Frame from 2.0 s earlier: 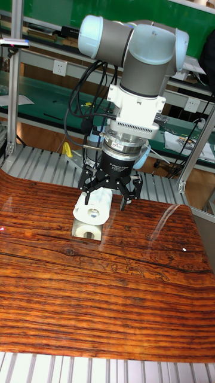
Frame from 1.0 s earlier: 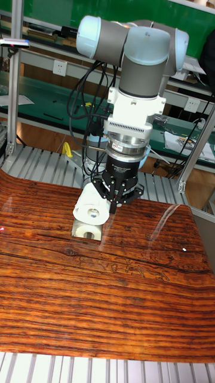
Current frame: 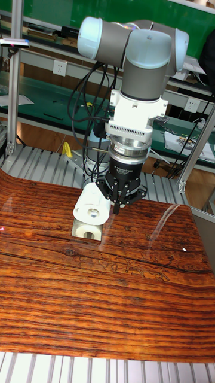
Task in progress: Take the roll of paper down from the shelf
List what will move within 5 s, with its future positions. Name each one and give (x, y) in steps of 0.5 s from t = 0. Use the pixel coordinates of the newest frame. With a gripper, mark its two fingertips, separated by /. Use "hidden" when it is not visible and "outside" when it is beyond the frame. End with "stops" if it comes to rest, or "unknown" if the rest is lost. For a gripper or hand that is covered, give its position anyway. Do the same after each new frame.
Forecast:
black two-finger gripper: (115, 214)/(117, 214) (114, 213)/(116, 213) (113, 212)/(116, 212) (114, 209)/(117, 209) (115, 205)/(118, 205) (115, 201)/(117, 201) (114, 196)/(117, 196) (113, 194)/(116, 194) (112, 194)/(115, 194) (112, 194)/(114, 194) (109, 192)/(112, 193)

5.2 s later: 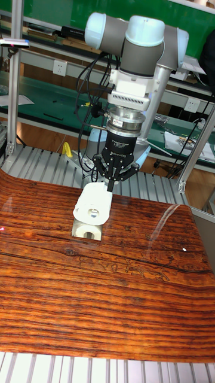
black two-finger gripper: (108, 191)/(111, 192) (108, 190)/(111, 191) (108, 188)/(111, 189) (106, 184)/(109, 185) (104, 180)/(106, 181) (101, 177)/(104, 178) (100, 175)/(102, 175) (98, 172)/(100, 173) (98, 173)/(101, 174) (98, 175)/(103, 176) (98, 176)/(104, 177)

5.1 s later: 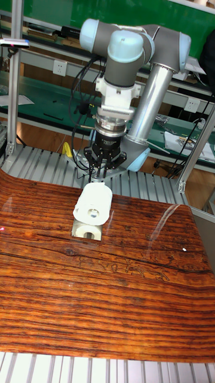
white paper roll: (93, 204) (93, 204) (93, 204) (93, 204) (93, 204) (93, 204) (94, 205) (94, 205) (94, 206) (95, 207) (96, 211)
black two-finger gripper: (98, 177)/(104, 178) (90, 180)/(113, 182) (85, 186)/(111, 189) (85, 191)/(112, 193) (87, 195)/(113, 197) (85, 198)/(111, 201) (84, 201)/(110, 205) (85, 202)/(106, 205) (87, 202)/(103, 205) (90, 202)/(100, 206) (90, 207)/(101, 210)

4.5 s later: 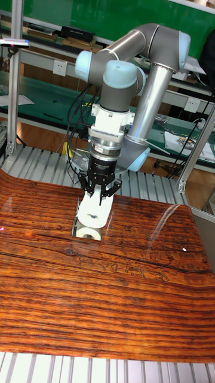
white paper roll: (95, 207) (96, 211) (96, 216) (97, 220) (98, 224) (98, 225) (97, 226) (100, 230) (105, 235) (111, 240) (117, 248)
black two-finger gripper: (90, 202)/(100, 206) (90, 207)/(101, 210) (91, 211)/(102, 214) (92, 215)/(103, 219) (93, 219)/(105, 223) (94, 220)/(105, 224) (94, 221)/(106, 225) (97, 224)/(109, 227) (102, 229)/(114, 232) (107, 234)/(120, 236) (113, 242)/(127, 244)

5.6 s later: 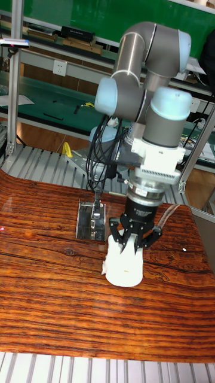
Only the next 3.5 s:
white paper roll: (125, 259) (122, 259) (118, 259) (117, 258) stops
black two-finger gripper: (121, 253)/(135, 255) (117, 254)/(134, 256) (111, 255)/(131, 257) (110, 249)/(130, 250) (110, 240)/(129, 242) (106, 236)/(122, 238) (100, 232)/(110, 233) (93, 228)/(97, 229)

